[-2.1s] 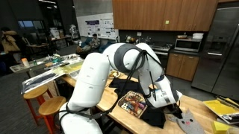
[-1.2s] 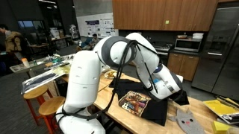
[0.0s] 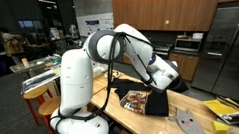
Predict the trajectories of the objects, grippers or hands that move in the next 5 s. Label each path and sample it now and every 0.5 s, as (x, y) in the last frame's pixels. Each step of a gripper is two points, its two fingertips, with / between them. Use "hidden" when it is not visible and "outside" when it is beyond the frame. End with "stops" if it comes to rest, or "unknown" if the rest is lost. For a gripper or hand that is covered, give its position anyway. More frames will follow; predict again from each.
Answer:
black printed t-shirt: (143, 95) (141, 92) (137, 94) (134, 95) (132, 96) stops
robot gripper: (181, 82)/(179, 83) (168, 69)/(167, 70) (141, 74)/(139, 75) (119, 84)/(118, 85) (114, 87)/(113, 88) (117, 89)/(112, 88) (122, 89)/(113, 87) (124, 89)/(114, 86) (126, 90)/(116, 87) (124, 89)/(114, 86) (124, 90)/(114, 87)

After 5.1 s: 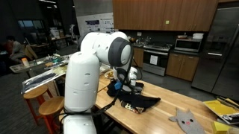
robot gripper: (124, 90)/(114, 87) (124, 90)/(114, 87) (124, 90)/(114, 87) (121, 89)/(111, 87) (117, 90)/(108, 88) (118, 90)/(108, 88) (118, 91)/(109, 89) (119, 93)/(110, 91) (118, 94)/(112, 93) (116, 93)/(114, 93) (115, 87)/(114, 87)

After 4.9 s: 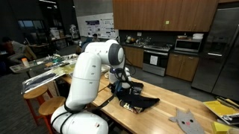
black printed t-shirt: (131, 96) (130, 95) (128, 95) (126, 96) stops
robot gripper: (115, 89)/(114, 89) (116, 82)/(114, 82) (113, 87)/(111, 87) (108, 98)/(105, 97) (106, 98)/(97, 96) (107, 86)/(98, 84) (112, 82)/(103, 80) (118, 85)/(109, 83) (117, 87)/(108, 85) (113, 87)/(104, 85) (109, 86)/(100, 84)

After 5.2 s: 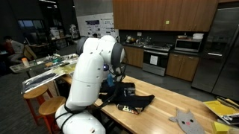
robot gripper: (107, 86)/(98, 84) (105, 86)/(96, 85) (105, 88)/(96, 86) (105, 88)/(96, 86) (105, 89)/(97, 87) (105, 89)/(98, 88) (106, 90)/(98, 89) (106, 91)/(99, 90) (106, 92)/(100, 90) (106, 91)/(102, 90) (106, 91)/(104, 91)

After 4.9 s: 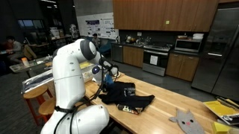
robot gripper: (106, 91)/(104, 90) (108, 92)/(106, 91) (110, 92)/(108, 92) (112, 93)/(110, 93) (109, 97)/(105, 96) (102, 93)/(95, 93) (95, 89)/(87, 90) (96, 87)/(88, 88) (102, 84)/(95, 86) (104, 86)/(96, 86) (105, 89)/(97, 88)

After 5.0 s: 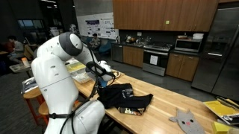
robot gripper: (105, 89)/(97, 88) (104, 90)/(98, 89) (103, 91)/(99, 91) (102, 91)/(101, 91) (105, 87)/(103, 87) (114, 81)/(112, 81) (125, 79)/(122, 78) (128, 80)/(124, 78) (124, 76)/(118, 72) (121, 72)/(115, 70) (119, 70)/(113, 70)

